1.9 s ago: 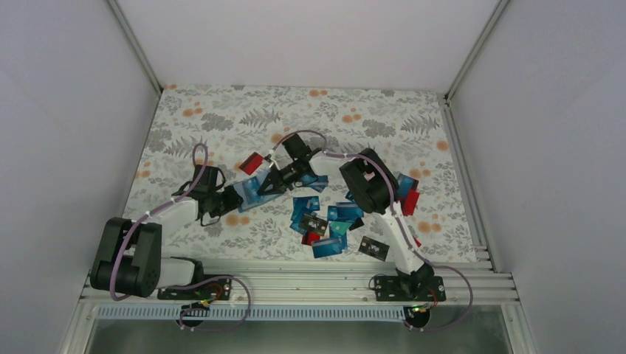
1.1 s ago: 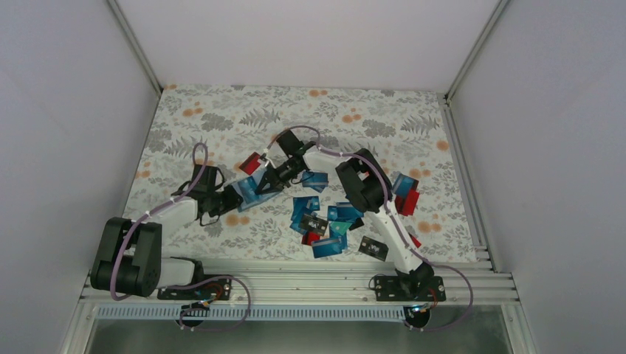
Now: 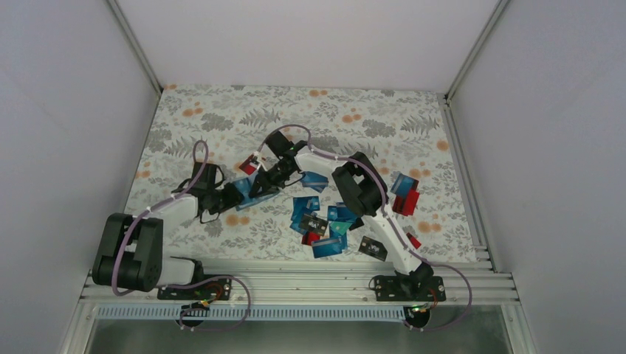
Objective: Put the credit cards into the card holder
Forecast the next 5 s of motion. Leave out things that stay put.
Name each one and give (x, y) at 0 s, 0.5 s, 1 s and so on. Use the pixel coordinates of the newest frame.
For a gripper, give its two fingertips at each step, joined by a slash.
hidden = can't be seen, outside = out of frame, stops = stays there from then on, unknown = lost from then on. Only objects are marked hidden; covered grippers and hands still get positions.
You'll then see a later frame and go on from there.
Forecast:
blue card holder: (255, 190) (261, 189) (263, 186) (264, 180) stops
blue credit card: (244, 190) (250, 189) (253, 185) (254, 180) (254, 179) stops
robot's left gripper: (236, 202)/(244, 198) (237, 193)/(244, 189) (238, 191)/(245, 188) (238, 192)/(246, 189) (231, 200)/(240, 196) (227, 184)/(236, 180) (226, 183)/(235, 180) (230, 178)/(239, 175) (233, 172)/(241, 170) (238, 171)/(245, 169) (230, 184)/(240, 181)
robot's right gripper: (250, 198)/(252, 199) (245, 205)/(256, 205) (246, 204)/(261, 200) (247, 196)/(262, 193) (251, 191)/(266, 186) (268, 178)/(272, 177) (271, 180)/(272, 180) (267, 177)/(268, 177) (265, 177)/(266, 176) (258, 171)/(259, 171) (264, 171)/(269, 170)

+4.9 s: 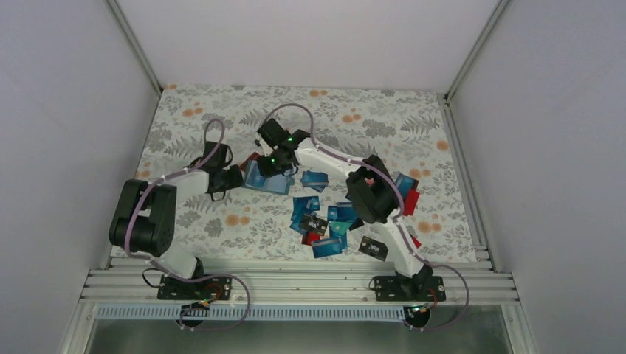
black credit card: (374, 247) (374, 247) (374, 247) (374, 247) (373, 251) (370, 256) (371, 259) (372, 259) (372, 259) (368, 261) (355, 263)
robot's left gripper: (232, 181)/(242, 178) (234, 181)/(247, 178) (273, 196)/(285, 199) (295, 214)/(306, 220) (302, 220)/(313, 227) (299, 221)/(310, 228) stops
robot's right gripper: (262, 172)/(266, 171) (293, 188)/(304, 184) (324, 218)/(349, 217) (354, 229)/(384, 237) (358, 234)/(384, 241) (340, 238)/(362, 243) (347, 239)/(374, 249) (352, 241)/(383, 252) (363, 237)/(391, 254) (360, 239)/(384, 261) (340, 246)/(366, 267)

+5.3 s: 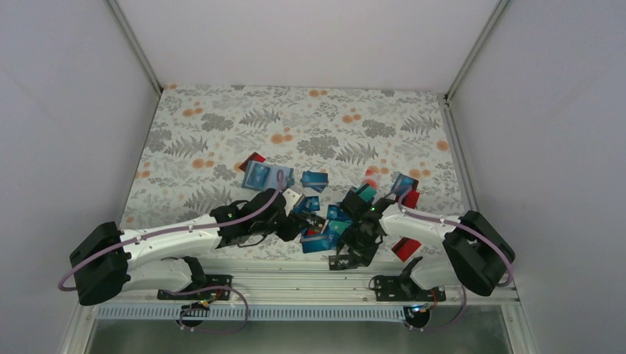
black credit card: (343, 262) (342, 265) (334, 250) (329, 245) (328, 244) (328, 244) (325, 245) (321, 253) stops
blue credit card: (332, 234) (332, 234) (330, 233) (329, 233) (329, 233) (329, 233) (328, 233) (324, 239) stops
robot's left gripper: (297, 216)/(308, 223) (297, 215)/(307, 222) (295, 206)/(306, 213) (267, 176)/(279, 179) (284, 201)/(293, 205) (304, 231)/(313, 236) (315, 237)/(325, 244) (314, 243)/(324, 250) stops
robot's right gripper: (339, 253)/(356, 264) (346, 261)/(348, 263) (341, 251)/(342, 251) (331, 201)/(332, 202) (330, 201)/(352, 209) (331, 236)/(353, 244) (325, 232)/(339, 239) (320, 240)/(331, 245) (322, 248)/(338, 253) (327, 264)/(341, 270) (323, 263)/(333, 269)

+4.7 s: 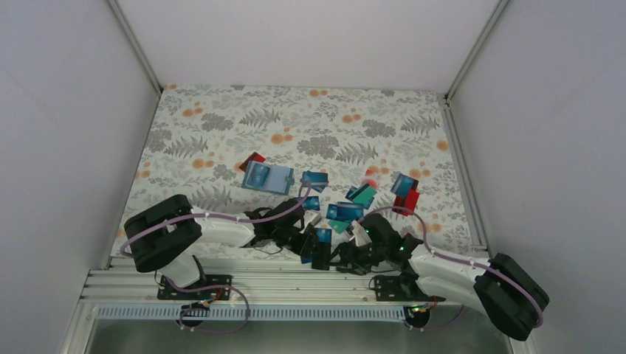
black credit card: (321, 256) (320, 256) (321, 254) (325, 250) (326, 231) (319, 204) (312, 186) (306, 188) (299, 180) (256, 165) (252, 167)
robot's left gripper: (313, 247)/(323, 252) (314, 247)/(323, 251) (313, 246)/(322, 251) (304, 242)/(314, 245) (291, 213)/(302, 215) (283, 194)/(291, 196) (288, 188)/(292, 192) (294, 184)/(297, 186) (294, 178)/(294, 178) (250, 163)/(251, 163) (249, 167)/(249, 167)
robot's right gripper: (326, 263)/(337, 269) (319, 264)/(328, 270) (318, 266)/(321, 267) (322, 264)/(322, 264) (328, 244)/(328, 245) (319, 213)/(320, 213) (312, 198)/(312, 198) (307, 200)/(307, 200) (302, 195)/(302, 195) (290, 194)/(294, 194) (276, 193)/(280, 194)

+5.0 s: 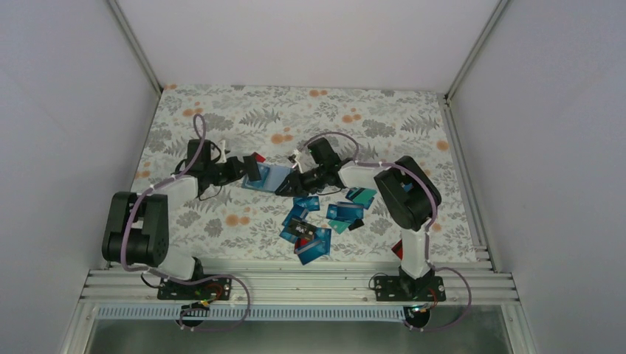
black credit card: (251, 167) (257, 169) (262, 172) (266, 174) (268, 176) (270, 177) (271, 177) (274, 178) stops
robot's left gripper: (249, 167)/(249, 167) (254, 169)/(254, 169) (259, 172)/(260, 171) (263, 172)/(263, 172) (265, 174)/(266, 174) (265, 176)/(265, 175) (267, 177)/(267, 177) (271, 177)/(271, 177) (271, 177)/(272, 177) (272, 178)/(273, 177) (273, 177)/(277, 176)
robot's right gripper: (276, 193)/(280, 194) (280, 189)/(284, 190) (287, 187)/(290, 188) (287, 188)/(290, 189) (288, 188)/(290, 189) (287, 188)/(290, 189) (288, 189)/(290, 189) (289, 188)/(292, 188) (300, 176)/(307, 176) (296, 176)/(298, 177) (295, 177)/(296, 177)

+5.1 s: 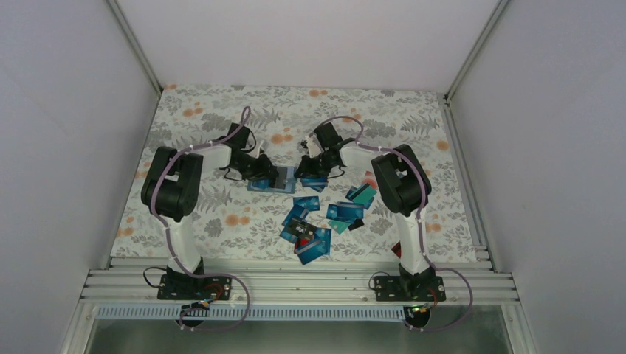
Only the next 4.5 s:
robot's left gripper: (273, 177)/(279, 175) (274, 177)/(287, 174) (274, 177)/(297, 173) (275, 180)/(300, 177) (274, 165)/(299, 162) (274, 176)/(277, 176) stops

